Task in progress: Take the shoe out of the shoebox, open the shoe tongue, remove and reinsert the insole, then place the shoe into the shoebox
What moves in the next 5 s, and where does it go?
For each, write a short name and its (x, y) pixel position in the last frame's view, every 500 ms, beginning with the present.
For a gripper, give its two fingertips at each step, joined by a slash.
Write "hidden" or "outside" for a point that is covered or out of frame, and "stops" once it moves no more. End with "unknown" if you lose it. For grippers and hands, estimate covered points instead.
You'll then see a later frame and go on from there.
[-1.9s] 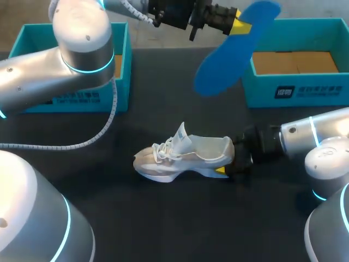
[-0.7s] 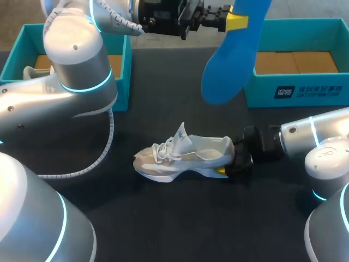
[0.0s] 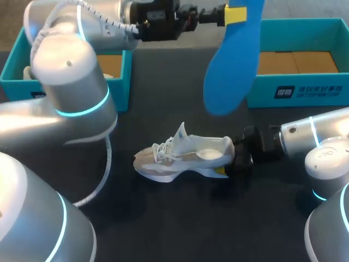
blue and black insole: (234, 53) (234, 58) (233, 63) (232, 68) (224, 74) (220, 77) stops
robot's left gripper: (246, 13)/(246, 13) (240, 24)/(240, 24) (238, 28)/(238, 28) (235, 30)/(235, 30) (224, 41)/(224, 41) (221, 46)/(221, 46) stops
robot's right gripper: (215, 170)/(214, 150) (215, 170)/(214, 150) (215, 170)/(214, 150) (215, 170)/(214, 150) (215, 170)/(214, 150) (215, 170)/(214, 150) (215, 170)/(214, 150) (215, 171)/(215, 148) (217, 164)/(219, 140) (220, 159)/(223, 136) (220, 155)/(225, 132)

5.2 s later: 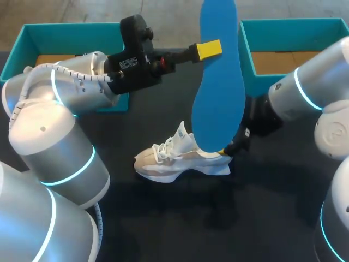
robot's right gripper: (220, 153)/(225, 130) (220, 152)/(224, 128) (221, 153)/(224, 129) (220, 153)/(221, 129) (220, 156)/(220, 132) (220, 156)/(220, 132) (220, 156)/(220, 132) (220, 152)/(221, 127) (211, 142)/(212, 118) (202, 145)/(203, 122) (198, 151)/(200, 131)

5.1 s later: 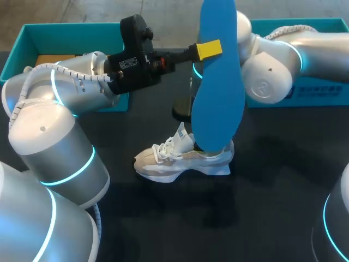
white and beige sneaker: (185, 157) (185, 157) (186, 154) (188, 148) (190, 141) (189, 135) (185, 139) (188, 142) (188, 143) stops
robot's right gripper: (198, 151)/(199, 132) (195, 150)/(197, 139) (197, 147)/(197, 146) (205, 140)/(205, 139) (209, 139)/(210, 139) (205, 139)/(206, 138) (198, 143)/(199, 143) (200, 150)/(201, 150) (201, 151)/(202, 151) (193, 150)/(205, 150) (188, 143)/(212, 143)

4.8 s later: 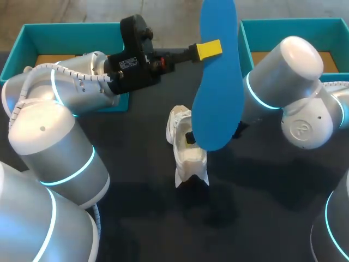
blue and black insole: (219, 77) (219, 77) (219, 77) (219, 77) (219, 77) (219, 77) (219, 77) (219, 77) (213, 73) (193, 66) (185, 63)
robot's left gripper: (220, 46)/(220, 46) (220, 46)/(220, 46) (220, 46)/(220, 46) (220, 46)/(220, 46) (220, 46)/(220, 46) (220, 46)/(220, 46) (220, 46)/(220, 46) (220, 46)/(220, 46) (217, 49)/(217, 50) (192, 49)/(192, 50) (182, 50)/(182, 52)
robot's right gripper: (187, 146)/(210, 147) (191, 140)/(216, 139) (192, 140)/(217, 139) (190, 129)/(214, 131) (205, 108)/(222, 116) (220, 94)/(228, 107) (218, 92)/(226, 107) (218, 92)/(226, 107) (217, 87)/(224, 103) (220, 79)/(227, 98) (221, 76)/(228, 97)

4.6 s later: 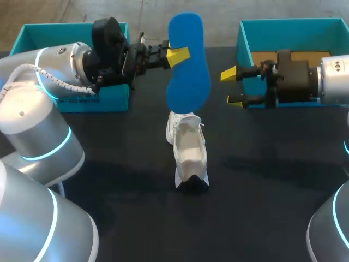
blue and black insole: (188, 64) (184, 62) (180, 61) (178, 65) (176, 76) (179, 75) (185, 78) (193, 84) (200, 85) stops
robot's left gripper: (188, 49)/(188, 51) (180, 49)/(180, 51) (178, 48)/(178, 50) (174, 57)/(174, 59) (175, 70)/(175, 72) (175, 76)/(175, 77) (182, 84)/(182, 85) (192, 89)/(191, 89) (201, 88)/(201, 89) (200, 91)/(200, 92) (203, 88)/(200, 98)
robot's right gripper: (221, 78)/(227, 98) (221, 76)/(227, 97) (218, 77)/(224, 98) (217, 73)/(223, 97) (223, 67)/(226, 92) (223, 62)/(227, 88) (221, 60)/(223, 85) (215, 62)/(217, 82) (207, 64)/(209, 78) (206, 70)/(206, 73) (207, 73)/(207, 74)

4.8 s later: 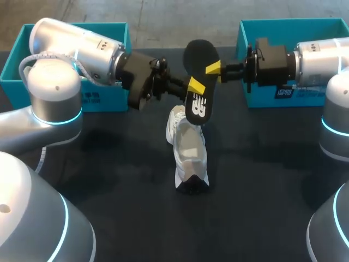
blue and black insole: (201, 81) (201, 85) (202, 90) (201, 93) (199, 95) (198, 97) (197, 99) stops
robot's left gripper: (203, 92)/(202, 95) (198, 78)/(190, 99) (186, 66)/(170, 93) (186, 54)/(164, 80) (191, 42)/(163, 63) (196, 36)/(162, 50) (202, 39)/(165, 44) (208, 38)/(170, 41) (206, 40)/(168, 43) (212, 40)/(174, 43) (217, 40)/(180, 44)
robot's right gripper: (206, 72)/(206, 73) (209, 75)/(209, 76) (208, 79)/(208, 80) (206, 85)/(206, 86) (205, 88)/(205, 89) (203, 88)/(203, 89) (202, 88)/(202, 89) stops

